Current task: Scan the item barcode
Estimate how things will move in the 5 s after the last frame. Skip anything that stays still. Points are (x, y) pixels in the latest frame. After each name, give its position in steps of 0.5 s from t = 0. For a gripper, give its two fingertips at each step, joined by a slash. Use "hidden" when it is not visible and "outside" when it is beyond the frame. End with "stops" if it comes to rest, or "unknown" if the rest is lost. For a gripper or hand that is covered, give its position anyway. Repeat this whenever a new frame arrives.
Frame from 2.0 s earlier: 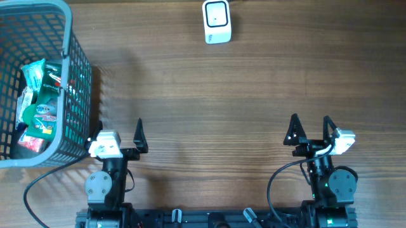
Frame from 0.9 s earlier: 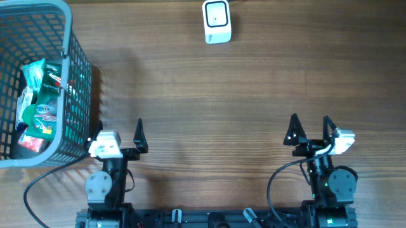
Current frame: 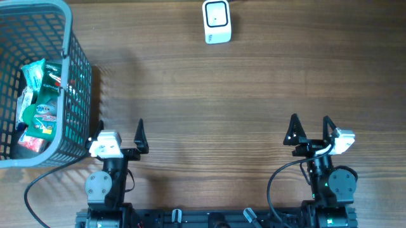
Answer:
green 3M gloves pack: (46, 101) (46, 101) (46, 101) (46, 101) (46, 101) (47, 100) (47, 100) (54, 96) (89, 76) (124, 55) (161, 53)
robot's left gripper: (107, 121)/(140, 120) (117, 112)/(150, 120) (114, 100)/(147, 105) (114, 57)/(147, 56) (17, 66)/(38, 31) (30, 126)/(32, 88) (37, 135)/(37, 100) (64, 131)/(68, 111) (48, 83)/(48, 83) (35, 43)/(35, 43) (184, 93)/(184, 93)

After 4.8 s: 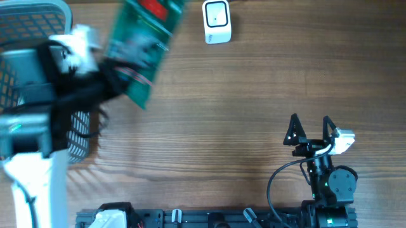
green 3M gloves pack: (145, 43) (185, 68) (225, 94) (233, 100) stops
jar with green lid: hidden hidden (37, 119) (37, 119) (39, 119) (41, 119) hidden hidden hidden (176, 85) (184, 84)
white packet: hidden hidden (23, 105) (23, 105) hidden hidden hidden hidden (30, 111) stops
robot's left gripper: (139, 68)/(139, 68) (199, 99)/(199, 99) (193, 105)/(216, 106) (51, 64)/(79, 35) (24, 121)/(23, 86) (43, 128)/(45, 98) (49, 126)/(51, 109) (36, 78)/(36, 56) (111, 60)/(126, 42) (164, 89)/(180, 82) (177, 85)/(194, 79)

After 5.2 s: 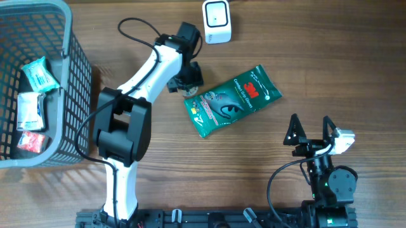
robot's left gripper: (183, 90)/(201, 85) (178, 73)/(210, 67) (14, 69)/(34, 29) (6, 107)/(23, 76) (13, 100)/(43, 86) (33, 107)/(63, 99) (25, 108)/(55, 99) (30, 103)/(44, 99) (14, 108)/(46, 97) (19, 111)/(47, 98) (28, 108)/(43, 101)

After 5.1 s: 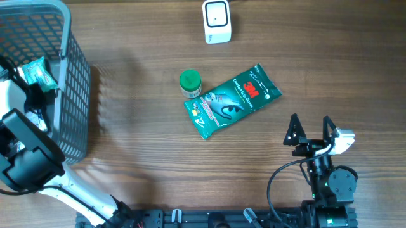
white packet: (32, 115) (55, 92) (97, 59) (197, 88) (252, 123) (259, 130) stops
light teal wipes packet: (39, 76) (39, 76) hidden (39, 77) (39, 77) hidden (39, 77) (40, 78) (41, 76) (38, 73) (32, 62)
robot's left gripper: (28, 108)/(44, 101) (26, 78)/(41, 72) (25, 22)/(41, 15) (222, 64)/(235, 65) (254, 108)/(279, 115) (139, 4)/(178, 7) outside/(13, 36) (39, 100)/(42, 69) (43, 97)/(42, 68) (51, 86)/(51, 83) (20, 73)/(20, 73)

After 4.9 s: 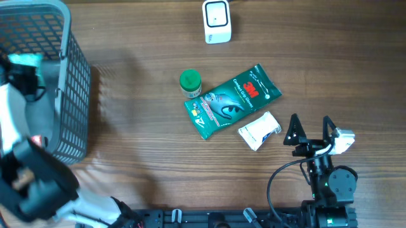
light teal wipes packet: (27, 68) (69, 22) (176, 93) (173, 118) stops
robot's left gripper: (36, 80)/(36, 80) (79, 41)/(79, 41) (171, 104)/(171, 104) (162, 140)/(178, 119) (67, 45)/(89, 15) (4, 104)/(2, 67) (47, 129)/(37, 101) (46, 145)/(34, 119) (45, 137)/(45, 137) (48, 140)/(43, 123) (35, 139)/(37, 110)

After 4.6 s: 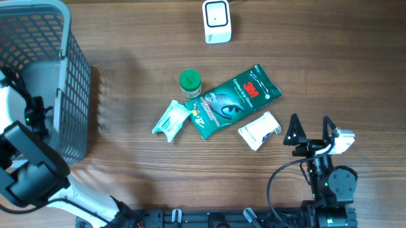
small red packet: hidden hidden (30, 141) (31, 124) (29, 103) (72, 33) (227, 72) hidden (230, 113) stops
robot's left gripper: (45, 137)/(40, 114) (31, 142)/(35, 113) (23, 158)/(24, 128) (32, 150)/(32, 140) (39, 96)/(37, 90) (109, 26)/(113, 21) (222, 90)/(228, 90) (229, 118)/(240, 123) (227, 35)/(261, 48) outside outside/(73, 73)
robot's right gripper: (294, 115)/(324, 117) (294, 115)/(324, 117) (294, 115)/(324, 117) (294, 115)/(324, 117) (294, 115)/(324, 117) (294, 115)/(324, 117) (294, 115)/(324, 117) (294, 115)/(324, 117) (294, 115)/(324, 117) (294, 115)/(324, 117) (262, 138)/(269, 133)

